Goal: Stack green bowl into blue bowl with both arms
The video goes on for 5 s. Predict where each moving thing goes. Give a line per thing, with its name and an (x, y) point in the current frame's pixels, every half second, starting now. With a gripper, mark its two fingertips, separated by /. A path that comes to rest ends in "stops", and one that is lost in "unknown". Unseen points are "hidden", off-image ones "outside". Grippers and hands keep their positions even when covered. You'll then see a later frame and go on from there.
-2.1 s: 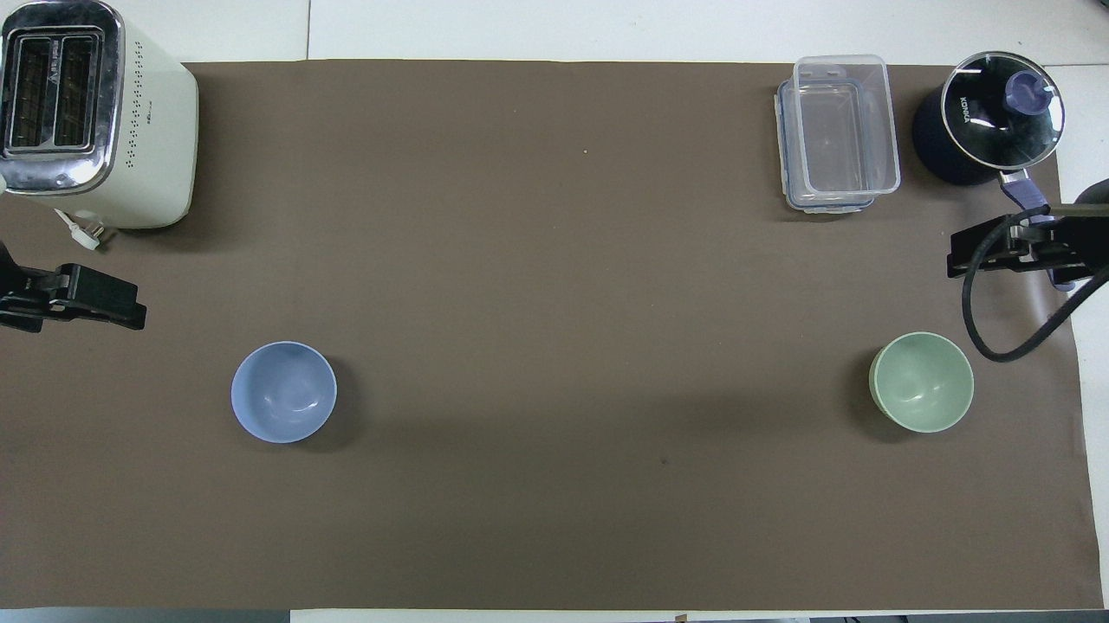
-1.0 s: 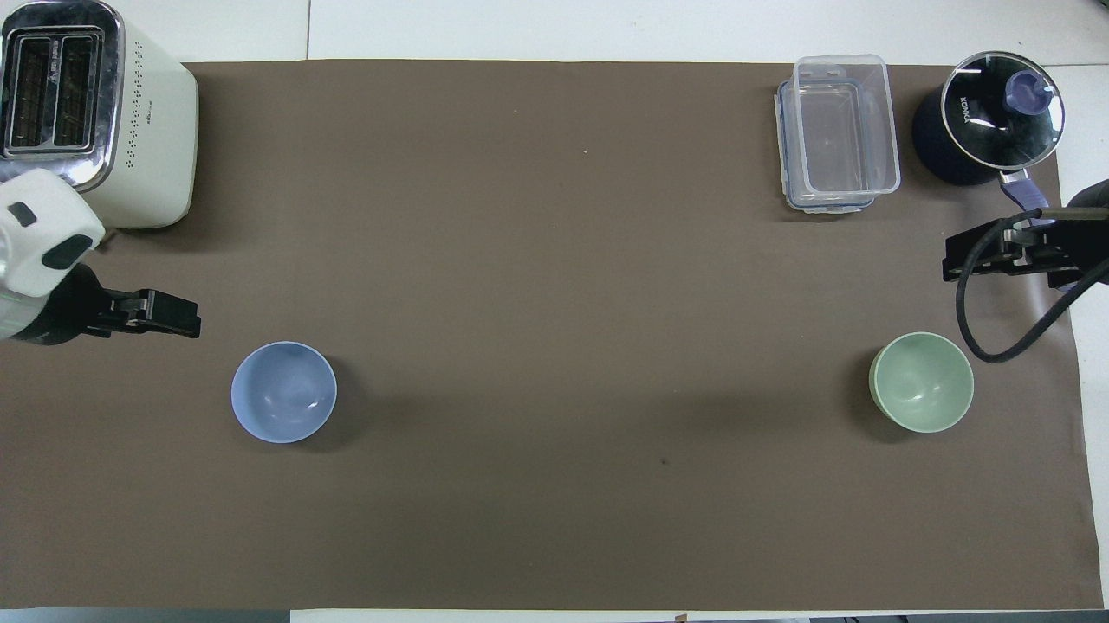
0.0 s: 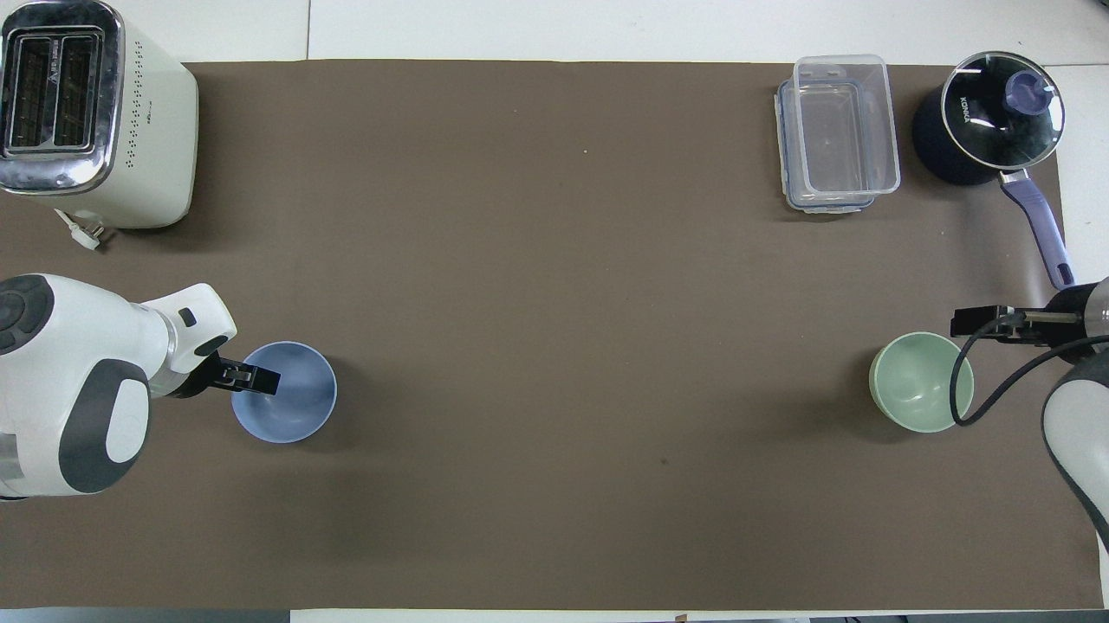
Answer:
blue bowl: (284, 391) (285, 391) (288, 377) (373, 349) (538, 347) (571, 378) stops
green bowl: (922, 382) (922, 382) (922, 382) (921, 382) (920, 376) (899, 350) (835, 314) (688, 329) (592, 353) (570, 373) (571, 379)
robot's left gripper: (267, 381)/(208, 372) (265, 383)/(223, 375) (246, 374)/(244, 373) (293, 317)/(290, 317) (514, 363)/(511, 364) (522, 379)/(520, 380) (539, 372)/(494, 379) (364, 287)/(291, 298) (196, 310)/(112, 312) (162, 316)/(69, 316) (157, 311)/(64, 311)
robot's right gripper: (1037, 334)/(957, 326) (1007, 358)/(938, 353) (1006, 375)/(940, 369) (986, 381)/(937, 377) (961, 377)/(958, 377) (973, 348)/(970, 348) (898, 314)/(894, 313) (742, 331)/(738, 330) (644, 353)/(640, 353) (623, 375)/(620, 375) (624, 377)/(620, 377)

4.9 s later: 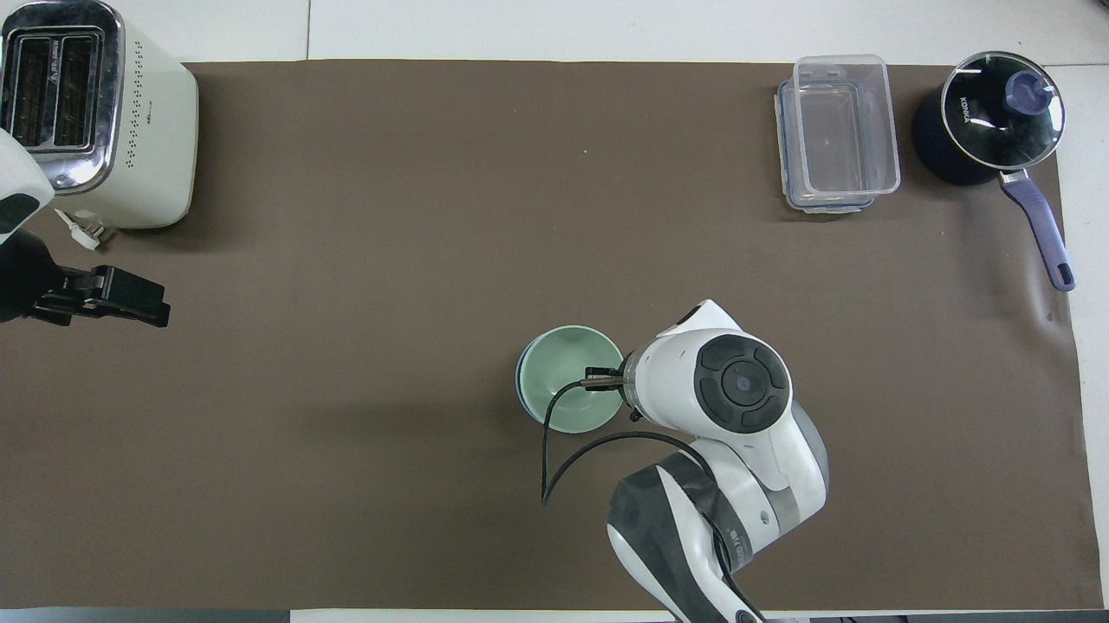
robot's right gripper: (625, 379)/(621, 379) (622, 376)/(619, 376) (617, 380)/(613, 380) (619, 385)/(615, 385) (617, 383)/(613, 383) (625, 379)/(602, 379) (731, 358)/(661, 354) (877, 323)/(802, 310) (961, 271)/(878, 255) (1012, 253)/(921, 240) (1023, 260)/(928, 248)

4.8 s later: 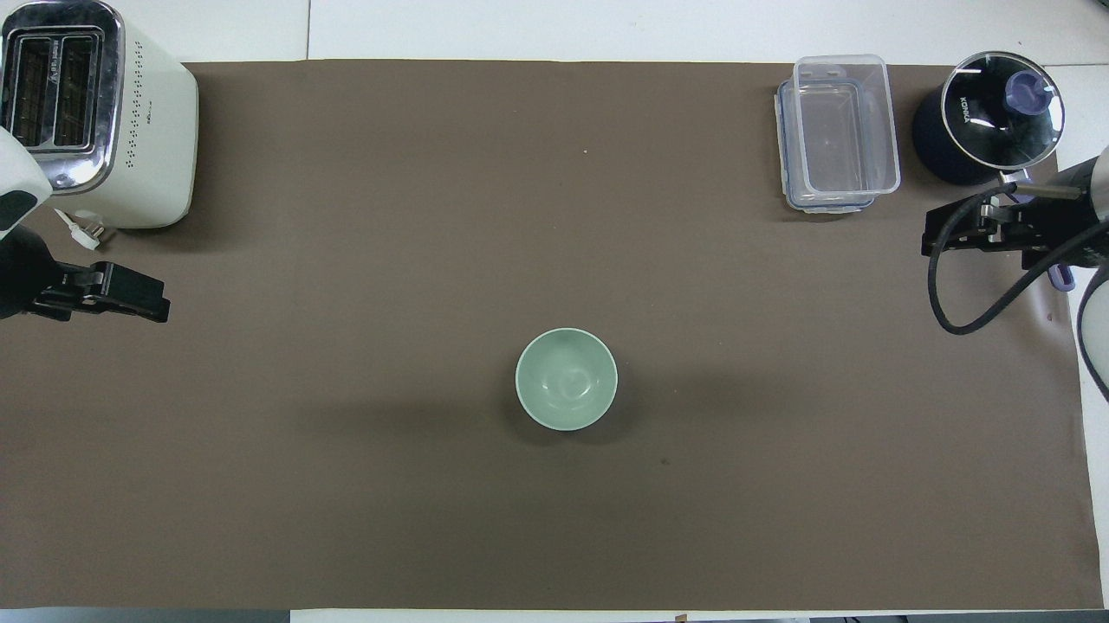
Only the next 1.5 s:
robot's right gripper: (1024, 257)/(929, 245) (1028, 271)/(932, 260) (1041, 283)/(941, 275) (1043, 281)/(942, 273)

